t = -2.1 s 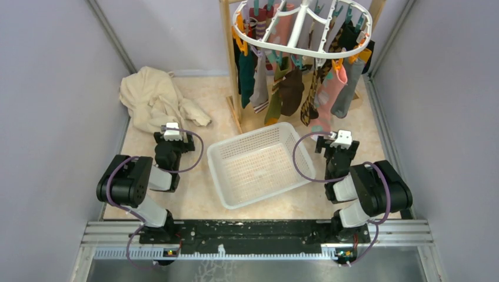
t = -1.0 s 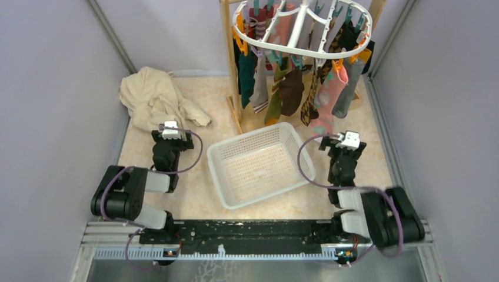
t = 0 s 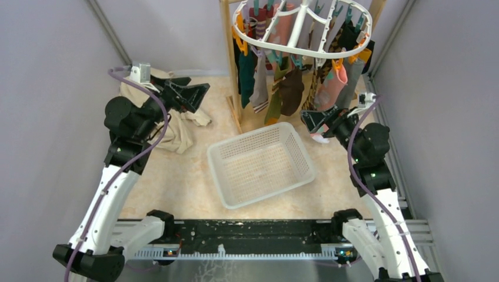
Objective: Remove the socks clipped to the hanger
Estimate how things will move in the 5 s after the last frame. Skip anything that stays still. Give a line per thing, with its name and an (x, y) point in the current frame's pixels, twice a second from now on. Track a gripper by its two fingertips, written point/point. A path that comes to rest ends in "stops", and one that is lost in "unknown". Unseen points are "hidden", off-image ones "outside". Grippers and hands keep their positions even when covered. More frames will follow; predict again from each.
brown sock with striped cuff: (292, 90) (292, 90) (292, 90) (292, 90) (292, 90) (292, 90) (292, 90) (290, 88) (287, 82) stops
olive green striped sock: (277, 93) (277, 93) (277, 93) (277, 93) (277, 93) (277, 93) (277, 92) (276, 90) (273, 85) stops
robot's left gripper: (191, 79)/(208, 84) (208, 63)/(227, 70) (224, 100)/(239, 100) (225, 119)/(239, 119) (231, 113)/(237, 112) (236, 120)/(239, 120) (244, 118)/(247, 116) (239, 112)/(240, 111) (237, 92)/(238, 91) (234, 101)/(235, 99) (227, 99)/(232, 94)
robot's right gripper: (302, 110)/(319, 111) (296, 122)/(313, 124) (298, 129)/(316, 132) (301, 140)/(319, 142) (312, 137)/(326, 139) (312, 138)/(325, 141) (311, 141)/(324, 143) (309, 141)/(323, 144) (310, 138)/(325, 143) (349, 113)/(364, 125) (362, 123)/(372, 137)

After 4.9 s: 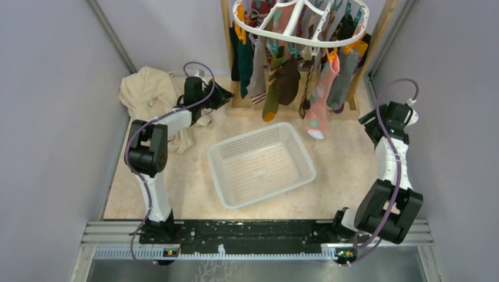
wooden rack with white clip hanger: (299, 55) (299, 55) (298, 55) (298, 55) (298, 55) (295, 57) (284, 61) (272, 64) (265, 65) stops
brown sock with striped cuff: (288, 80) (287, 80) (289, 80) (287, 80) (288, 80) (286, 83) (276, 92) (264, 97) (258, 98) (268, 99) (268, 98)
olive green striped sock: (274, 84) (274, 82) (274, 84) (273, 82) (274, 84) (273, 86) (263, 92) (250, 98) (244, 100) (254, 100) (253, 99)
robot's left gripper: (228, 99)/(233, 95) (222, 99)/(227, 94) (223, 104)/(232, 98) (226, 96)/(237, 93) (225, 105)/(236, 103) (227, 110)/(231, 109) (219, 116)/(223, 115) (204, 123)/(209, 122) (194, 121)/(209, 115) (188, 114)/(207, 107) (196, 124)/(216, 118)
robot's right gripper: (362, 121)/(372, 135) (371, 121)/(375, 129) (353, 95)/(363, 104) (351, 106)/(362, 114) (350, 110)/(361, 118) (352, 111)/(358, 115) (345, 117)/(351, 121) (331, 119)/(337, 123) (327, 118)/(341, 125) (322, 126)/(339, 133) (304, 147)/(320, 150)

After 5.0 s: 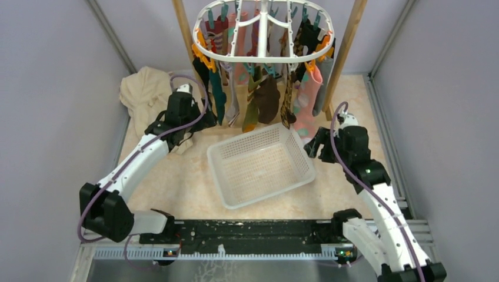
robot's left gripper: (196, 124)/(216, 118) (197, 140)/(218, 135) (195, 140)/(216, 135) (195, 144)/(215, 140) (194, 146)/(215, 142) (190, 135)/(211, 130) (207, 122)/(226, 121) (221, 120)/(239, 122) (243, 128)/(262, 132) (253, 132)/(275, 138) (257, 121)/(280, 128)
robot's right gripper: (305, 146)/(321, 149) (295, 153)/(309, 154) (296, 164)/(300, 164) (302, 170)/(303, 171) (300, 175)/(311, 179) (299, 152)/(319, 155) (275, 144)/(296, 138) (262, 138)/(285, 129) (275, 118)/(295, 112) (285, 109)/(305, 104) (294, 115)/(314, 111)

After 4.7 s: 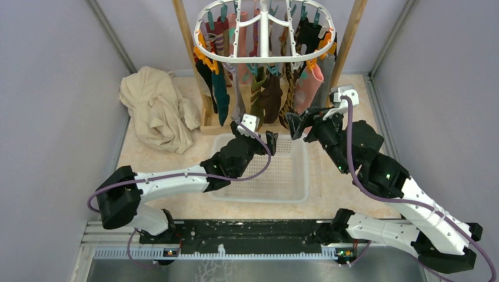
brown sock with striped cuff: (271, 98) (271, 98) (271, 98) (270, 98) (269, 97) (268, 97) (267, 97) (266, 97) (264, 97) stops
robot's left gripper: (254, 127)/(277, 133) (257, 117)/(280, 125) (255, 113)/(278, 120) (256, 106)/(278, 115) (266, 106)/(280, 112) (274, 112)/(274, 112) (272, 110)/(272, 110) (266, 110)/(266, 110) (262, 108)/(262, 108) stops
robot's right gripper: (288, 112)/(308, 108) (297, 117)/(317, 114) (299, 122)/(319, 118) (301, 125)/(321, 122) (298, 126)/(318, 122) (284, 109)/(303, 106) (283, 83)/(298, 82) (266, 79)/(281, 75) (262, 72)/(280, 68) (263, 68)/(281, 65) (261, 66)/(279, 63)

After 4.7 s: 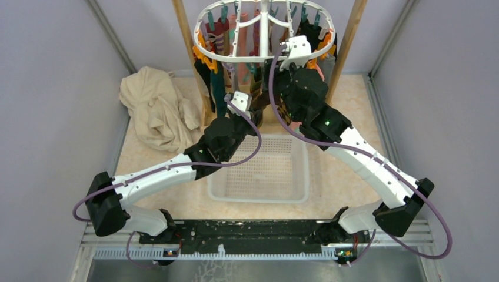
brown sock with striped cuff: (261, 97) (261, 98) (261, 99) (261, 99) (263, 98) (264, 98) (264, 102) (265, 119) (263, 135) (261, 143) (256, 160)
robot's left gripper: (261, 109)/(261, 109) (262, 110)/(262, 110) (262, 111)/(262, 111) (262, 111)/(262, 111) (261, 112)/(261, 112) (262, 113)/(262, 113) (262, 114)/(262, 114) (262, 114)/(262, 114) (262, 118)/(262, 118) (260, 125)/(260, 125) (256, 145)/(256, 145)
robot's right gripper: (263, 66)/(281, 63) (263, 65)/(280, 62) (267, 64)/(280, 62) (269, 64)/(278, 62) (264, 62)/(279, 60) (265, 63)/(278, 61) (269, 62)/(281, 61) (273, 60)/(279, 60) (265, 71)/(286, 69) (277, 100)/(300, 98) (284, 133)/(306, 129)

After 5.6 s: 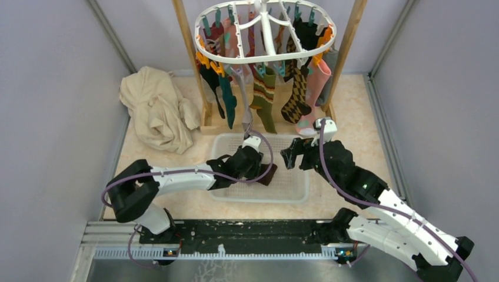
olive green striped sock: (264, 97) (259, 97) (254, 98) (252, 96) (252, 96) (253, 96) (253, 96) (255, 96) (257, 96) (257, 99) (258, 104)
robot's left gripper: (250, 164)/(260, 168) (244, 163)/(264, 170) (237, 159)/(258, 166) (237, 159)/(258, 166) (238, 157)/(260, 162) (224, 153)/(246, 157) (219, 150)/(242, 153) (223, 152)/(245, 156) (225, 153)/(247, 157) (225, 153)/(247, 157) (231, 155)/(252, 159)
robot's right gripper: (282, 151)/(303, 147) (276, 161)/(295, 156) (276, 172)/(295, 168) (274, 171)/(293, 166) (266, 159)/(287, 155) (256, 132)/(277, 129) (257, 122)/(276, 118) (252, 116)/(268, 113) (250, 122)/(259, 120) (255, 122)/(256, 122) (256, 131)/(257, 131)

